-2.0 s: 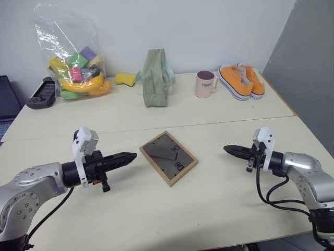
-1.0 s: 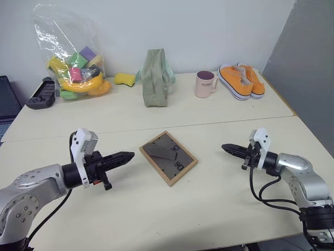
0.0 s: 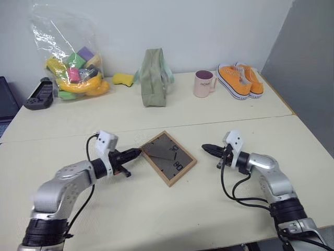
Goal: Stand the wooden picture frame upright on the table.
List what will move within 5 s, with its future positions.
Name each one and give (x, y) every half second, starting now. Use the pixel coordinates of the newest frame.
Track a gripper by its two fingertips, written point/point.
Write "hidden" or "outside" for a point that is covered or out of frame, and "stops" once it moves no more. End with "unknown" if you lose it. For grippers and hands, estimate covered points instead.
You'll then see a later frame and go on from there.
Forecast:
wooden picture frame: (168, 158) (166, 158) (166, 158) (168, 156) (171, 153) (172, 152) (169, 155) stops
left gripper: (142, 151)/(141, 149) (150, 152)/(149, 150) (132, 158)/(131, 157) (142, 155)/(141, 154) (149, 151)/(148, 149) (153, 147)/(152, 146) (154, 153)/(153, 152) (154, 165)/(153, 164) (149, 159)/(148, 158) (149, 158)/(147, 158) (150, 159)/(146, 163)
right gripper: (201, 146)/(202, 145) (201, 146)/(202, 145) (202, 146)/(203, 145) (199, 153)/(200, 152) (196, 161)/(197, 159) (192, 159)/(193, 158) (187, 162)/(188, 161) (191, 154)/(192, 153) (200, 159)/(201, 158) stops

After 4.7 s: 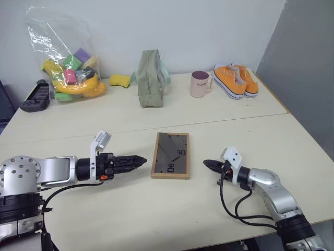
wooden picture frame: (172, 156) (172, 155) (171, 154) (170, 154) (161, 150) (157, 149) (157, 149) (159, 148) (164, 127) (162, 119) (156, 124)
left gripper: (147, 160)/(146, 161) (152, 158)/(147, 164) (157, 157)/(148, 167) (160, 157)/(151, 167) (161, 157)/(151, 167) (156, 155)/(147, 166) (151, 156)/(144, 166) (151, 156)/(146, 164) (154, 141)/(150, 146) (149, 138)/(145, 136) (140, 145)/(136, 138)
right gripper: (203, 162)/(204, 161) (198, 161)/(199, 160) (193, 160)/(194, 159) (187, 157)/(188, 156) (179, 154)/(180, 153) (183, 158)/(184, 157) (184, 158)/(185, 157) (184, 158)/(185, 157) (189, 159)/(190, 158) (204, 147)/(205, 145) (214, 111)/(216, 109)

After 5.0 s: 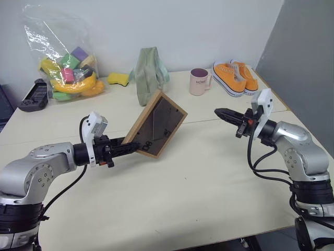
wooden picture frame: (156, 124) (161, 119) (166, 116) (168, 118) (167, 120) (167, 118) (166, 118) (170, 116) (172, 115) (173, 114) (175, 112)
left gripper: (140, 145)/(136, 138) (145, 141)/(141, 135) (150, 140)/(145, 133) (151, 140)/(146, 134) (151, 141)/(146, 134) (152, 139)/(147, 133) (152, 138)/(147, 132) (155, 136)/(150, 129) (156, 136)/(151, 129) (158, 134)/(152, 127) (159, 131)/(154, 125)
right gripper: (214, 111)/(216, 109) (195, 119)/(202, 109) (187, 121)/(197, 108) (187, 117)/(198, 104) (183, 116)/(193, 102) (174, 119)/(184, 105) (169, 119)/(180, 106) (173, 119)/(184, 106) (170, 118)/(183, 106) (175, 122)/(186, 109) (181, 128)/(190, 113)

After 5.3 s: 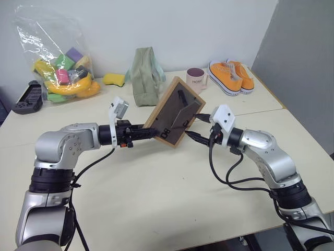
wooden picture frame: (175, 112) (164, 111) (169, 142) (170, 139) (174, 139) (179, 138) (181, 139) (182, 140) (183, 141) (177, 130) (162, 98)
left gripper: (160, 132)/(154, 126) (151, 132)/(146, 129) (155, 158)/(150, 158) (158, 156)/(153, 155) (162, 157)/(157, 156) (166, 156)/(161, 155) (167, 157)/(161, 155) (165, 157)/(159, 155) (162, 156)/(156, 155) (146, 137)/(139, 133) (136, 158)/(126, 146)
right gripper: (184, 131)/(193, 115) (208, 142)/(214, 124) (202, 139)/(204, 126) (195, 133)/(196, 120) (192, 132)/(192, 118) (194, 133)/(191, 119) (197, 131)/(193, 121) (197, 132)/(194, 123) (198, 133)/(195, 125) (196, 131)/(194, 118) (174, 115)/(163, 122)

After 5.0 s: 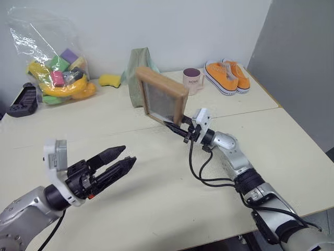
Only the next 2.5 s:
wooden picture frame: (162, 98) (160, 128) (160, 143) (161, 147) stops
left gripper: (136, 158)/(126, 146) (134, 164)/(122, 151) (133, 165)/(120, 151) (132, 161)/(119, 147) (132, 159)/(119, 145) (133, 162)/(120, 149)
right gripper: (174, 115)/(163, 122) (170, 143)/(162, 149) (170, 156)/(163, 163) (171, 160)/(164, 167) (172, 161)/(165, 169) (171, 159)/(164, 171)

